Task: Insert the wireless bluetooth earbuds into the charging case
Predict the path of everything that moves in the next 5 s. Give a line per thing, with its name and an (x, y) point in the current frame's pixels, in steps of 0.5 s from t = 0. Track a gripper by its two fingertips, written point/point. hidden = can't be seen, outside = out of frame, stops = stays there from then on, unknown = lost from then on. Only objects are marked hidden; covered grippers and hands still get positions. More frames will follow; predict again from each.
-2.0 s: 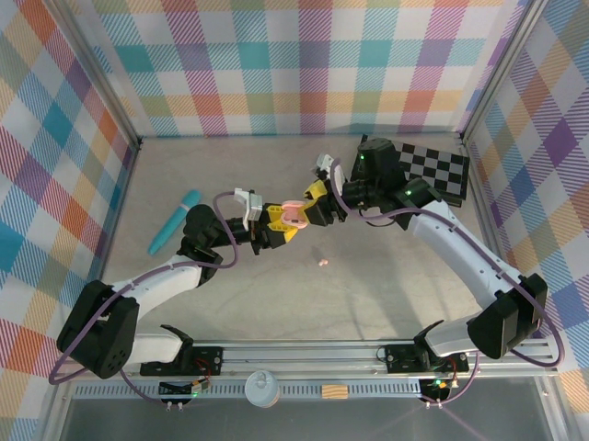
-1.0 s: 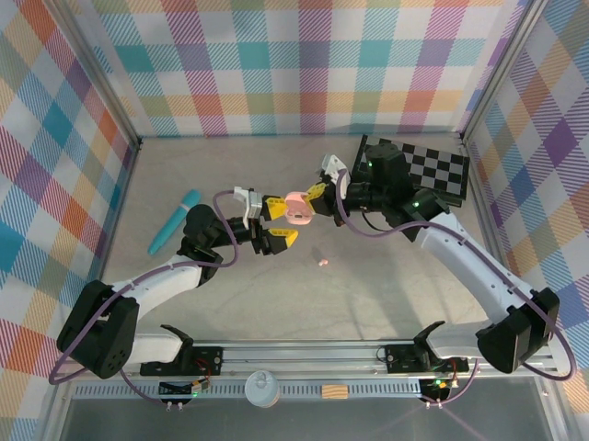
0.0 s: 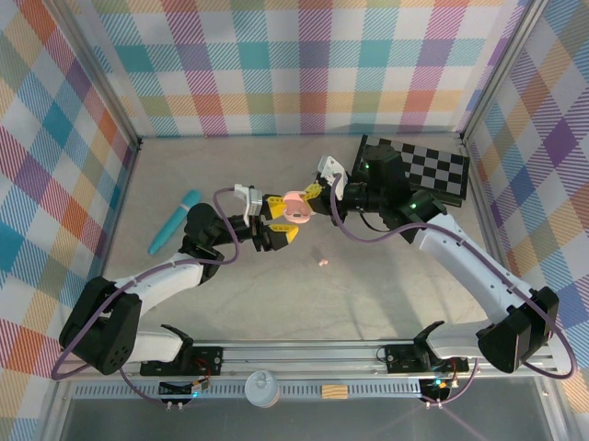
pink charging case: (297, 208) (296, 209) (296, 209) (296, 209) (296, 208) (296, 208) (289, 207) (284, 204) (283, 203) stops
robot's left gripper: (294, 207)/(298, 227) (295, 208)/(297, 225) (295, 209)/(297, 224) (295, 209)/(297, 224) (295, 211)/(297, 222) (295, 212)/(297, 223) (287, 210)/(290, 221) (283, 207)/(286, 218) (281, 206)/(283, 217) stops
robot's right gripper: (303, 198)/(303, 197) (302, 201)/(303, 200) (302, 199)/(302, 198) (302, 199)/(302, 198) (302, 199)/(303, 197) (301, 204)/(308, 187) (341, 196)/(355, 184) (338, 225)/(349, 232) (320, 256)/(332, 266) (318, 253)/(327, 261) (313, 248)/(320, 254)

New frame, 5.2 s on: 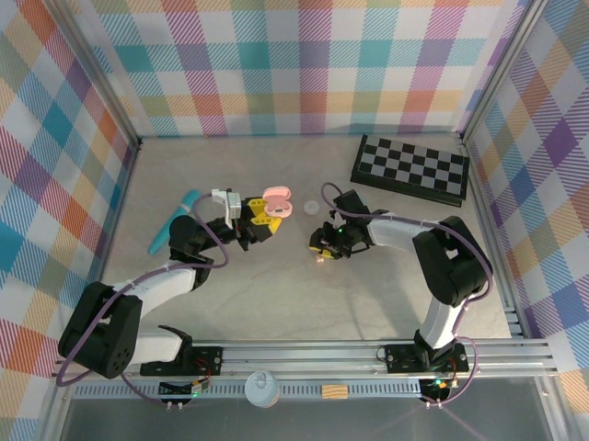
pink charging case: (277, 202) (258, 191) (235, 178) (225, 173) (225, 173) (225, 173) (225, 173) (232, 178) (252, 190) (272, 202) (283, 207)
robot's left gripper: (276, 205)/(279, 216) (257, 195)/(261, 204) (233, 182)/(239, 191) (226, 179)/(232, 187) (226, 179)/(232, 187) (225, 179)/(232, 187) (225, 179)/(232, 186) (225, 179)/(232, 187) (234, 183)/(240, 192) (269, 206)/(274, 215) (288, 210)/(292, 220)
robot's right gripper: (311, 247)/(319, 252) (314, 256)/(325, 254) (314, 263)/(323, 258) (314, 260)/(321, 255) (313, 257)/(319, 252) (316, 260)/(322, 254) (320, 259)/(325, 255) (319, 257)/(324, 254) (329, 239)/(334, 238) (322, 221)/(327, 221) (308, 209)/(312, 208)

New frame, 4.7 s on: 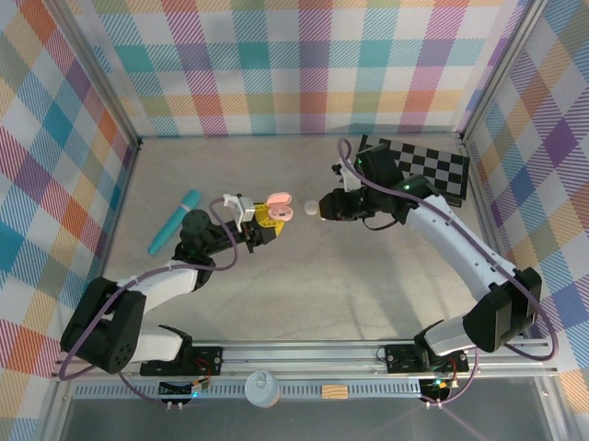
pink charging case: (280, 207) (286, 208) (292, 208) (293, 207) (293, 206) (287, 203) (281, 199) (276, 197) stops
robot's left gripper: (278, 211)/(283, 221) (291, 210)/(294, 220) (292, 212)/(295, 223) (292, 212)/(295, 222) (292, 210)/(295, 220) (278, 197)/(282, 209) (274, 197)/(278, 209) stops
robot's right gripper: (318, 212)/(323, 212) (302, 211)/(306, 210) (298, 209)/(302, 208) (296, 209)/(302, 208) (298, 207)/(310, 203) (330, 196)/(343, 198) (300, 216)/(311, 222) (268, 226)/(277, 231) (264, 227)/(274, 232) (261, 231)/(271, 235) (259, 232)/(266, 235)

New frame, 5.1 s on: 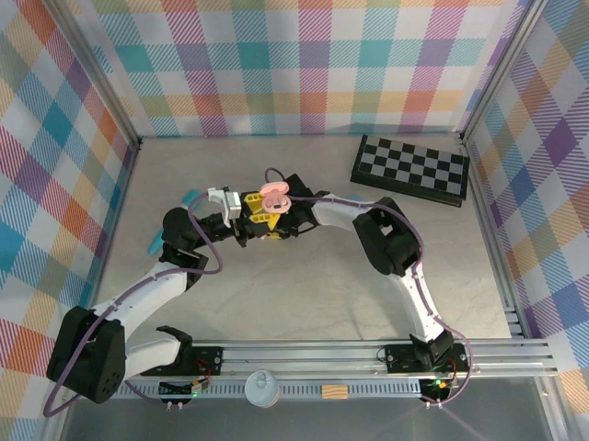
pink earbud: (263, 236) (265, 236) (267, 237) hidden hidden hidden hidden hidden hidden (274, 198) (273, 198)
robot's right gripper: (260, 232)/(266, 235) (261, 233)/(265, 235) (270, 231)/(274, 233) (316, 208)/(320, 210) (315, 195)/(319, 196) (289, 186)/(293, 186) (277, 194)/(281, 194) (272, 196)/(276, 196) (270, 196)/(278, 196) (280, 178)/(296, 177) (271, 174)/(287, 174)

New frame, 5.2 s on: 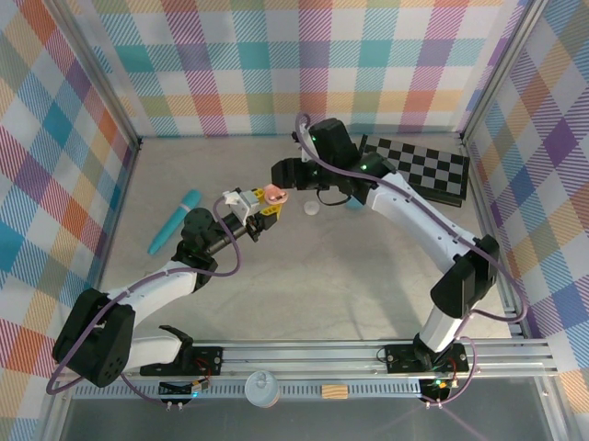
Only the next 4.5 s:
pink charging case: (275, 193) (275, 192) (275, 192) (278, 192) (303, 204) (319, 231) (321, 240) stops
robot's left gripper: (272, 194)/(280, 203) (272, 192)/(279, 201) (271, 191)/(279, 200) (268, 187)/(284, 206) (265, 200)/(285, 228) (279, 220)/(296, 248) (283, 225)/(300, 252) (253, 203)/(279, 224) (191, 211)/(224, 215) (191, 224)/(220, 222)
robot's right gripper: (273, 177)/(289, 177) (285, 190)/(297, 197) (274, 187)/(278, 194) (275, 186)/(278, 191) (307, 200)/(311, 205) (316, 230)/(320, 234) (316, 232)/(326, 240) (345, 201)/(373, 208) (388, 214)/(419, 215) (389, 214)/(419, 214)

